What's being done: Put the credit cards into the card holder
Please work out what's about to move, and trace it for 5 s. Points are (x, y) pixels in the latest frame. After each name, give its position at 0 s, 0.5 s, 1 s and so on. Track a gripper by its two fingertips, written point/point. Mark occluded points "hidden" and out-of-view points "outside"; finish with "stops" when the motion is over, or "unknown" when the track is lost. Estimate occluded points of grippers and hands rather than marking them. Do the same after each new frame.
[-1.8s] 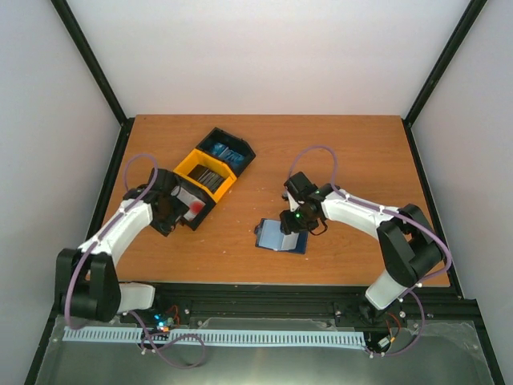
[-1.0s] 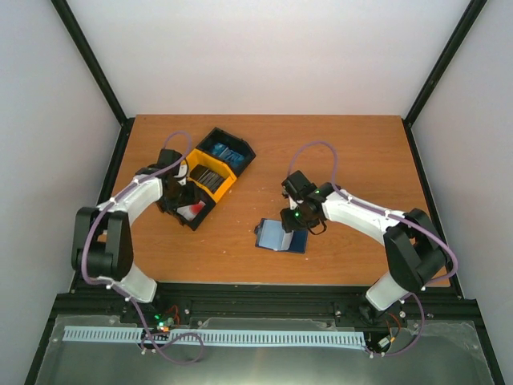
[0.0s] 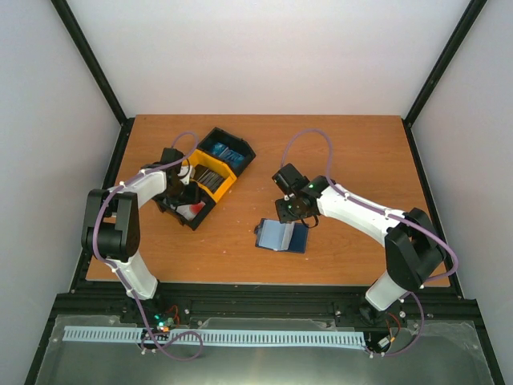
white and red credit card: (188, 204) (192, 206) (197, 209) (202, 211) (205, 212) (205, 212) (204, 211) (204, 204) (217, 180) (231, 158) (235, 155)
robot's left gripper: (188, 202)/(199, 201) (193, 203)/(199, 202) (201, 205)/(207, 204) (209, 210)/(215, 207) (216, 211)/(221, 207) (218, 213)/(223, 208) (219, 214)/(222, 212) (211, 207)/(212, 207) (213, 175)/(213, 175) (228, 147)/(228, 147) (231, 149)/(231, 148)
robot's right gripper: (280, 215)/(294, 211) (275, 215)/(289, 211) (273, 214)/(286, 211) (273, 214)/(287, 210) (274, 214)/(287, 210) (274, 214)/(287, 210) (274, 215)/(288, 211) (273, 210)/(288, 206) (243, 182)/(259, 178) (240, 154)/(246, 153) (239, 155)/(242, 158)

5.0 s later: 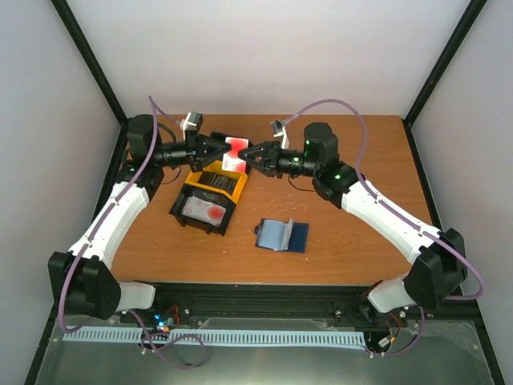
white and red credit card: (235, 155) (249, 176) (277, 222) (289, 236) (287, 236) (285, 235) (282, 234) (283, 233) (280, 234) (275, 231) (274, 230)
robot's left gripper: (231, 148)/(231, 148) (231, 162)/(233, 152) (256, 207)/(261, 206) (266, 235)/(273, 236) (260, 229)/(268, 231) stops
robot's right gripper: (239, 154)/(243, 158) (247, 170)/(247, 170) (280, 221)/(280, 221) (291, 234)/(291, 234) (288, 233)/(288, 233) (286, 233)/(287, 234) (284, 231)/(284, 232) (283, 228)/(287, 233) (280, 227)/(290, 236) (269, 226)/(280, 234) (268, 225)/(279, 233)

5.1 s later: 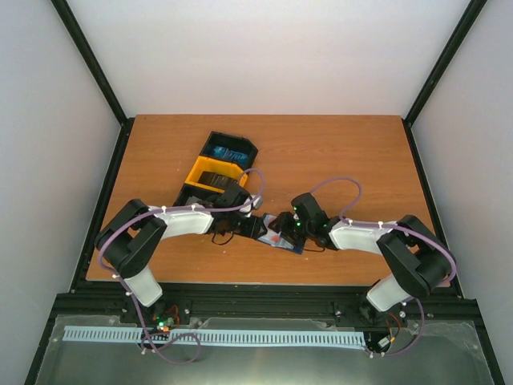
white and red credit card: (274, 230) (275, 230) (275, 230) (276, 230) (279, 230) (286, 230) (292, 232) stops
robot's left gripper: (256, 230)/(267, 232) (262, 229)/(271, 231) (268, 228)/(277, 228) (265, 229)/(273, 228) (270, 231)/(275, 231) (276, 233)/(282, 232) (280, 232)/(285, 231) (282, 231)/(287, 230) (277, 236)/(285, 234) (282, 238)/(287, 237) (287, 238)/(289, 238)
robot's right gripper: (269, 226)/(280, 233) (281, 219)/(293, 224) (293, 238)/(302, 240) (297, 244)/(305, 245) (298, 244)/(304, 245) (298, 244)/(304, 245) (298, 244)/(305, 245) (299, 244)/(305, 245) (298, 243)/(305, 244) (301, 237)/(308, 238) (292, 225)/(297, 226)

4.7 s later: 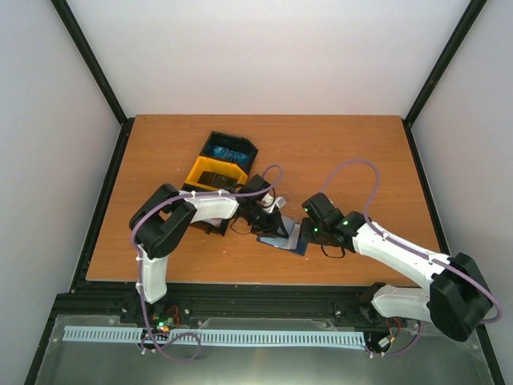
robot's left gripper: (285, 238)/(287, 237) (288, 238)/(290, 238) (280, 236)/(282, 235) (265, 233)/(270, 232) (264, 232)/(270, 232) (245, 192)/(268, 192) (209, 167)/(233, 163) (202, 201)/(219, 199) (204, 212)/(217, 211) (205, 212)/(218, 211) (210, 212)/(221, 211)
robot's right gripper: (302, 231)/(311, 233) (289, 228)/(293, 228) (295, 235)/(300, 236) (293, 232)/(299, 233) (293, 232)/(300, 233) (298, 215)/(308, 217) (303, 200)/(313, 202) stops

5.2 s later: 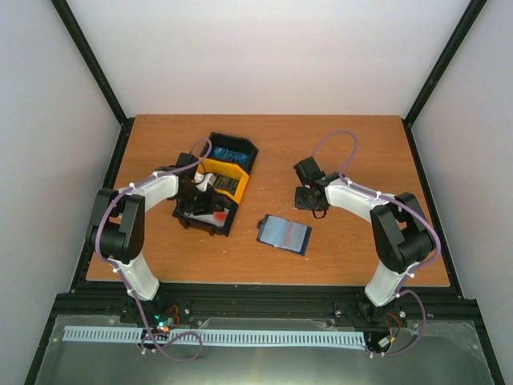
white and red credit card: (208, 213) (208, 213) (208, 213) (209, 213) (212, 213) (212, 213) (212, 213) (215, 213) stops
robot's left gripper: (212, 212)/(222, 210) (212, 213)/(222, 210) (210, 211)/(220, 208) (211, 211)/(222, 208) (218, 212)/(226, 209) (217, 211)/(226, 208) (217, 212)/(227, 208) (222, 212)/(231, 208) (223, 211)/(231, 208) (224, 211)/(233, 207) (230, 213)/(238, 210)
robot's right gripper: (303, 202)/(311, 203) (303, 202)/(311, 203) (303, 203)/(311, 204) (300, 203)/(309, 203) (299, 202)/(307, 202) (299, 202)/(307, 202) (299, 202)/(307, 202) (275, 200)/(282, 198) (252, 215)/(259, 212) (247, 219)/(254, 216) (245, 220)/(252, 217)

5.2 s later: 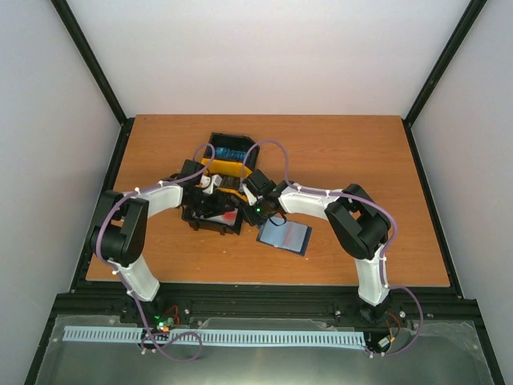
robot's left gripper: (224, 212)/(233, 209) (217, 211)/(228, 207) (223, 213)/(232, 210) (227, 210)/(233, 208) (234, 212)/(239, 210) (231, 213)/(235, 211) (230, 215)/(239, 212) (232, 211)/(237, 209) (229, 208)/(233, 207) (231, 209)/(231, 209) (225, 191)/(225, 191)
robot's right gripper: (245, 220)/(252, 217) (245, 220)/(251, 216) (246, 220)/(253, 216) (247, 219)/(254, 216) (246, 219)/(253, 215) (246, 218)/(253, 215) (246, 218)/(253, 215) (246, 217)/(253, 214) (247, 217)/(254, 214) (247, 216)/(254, 213) (258, 187)/(264, 185)

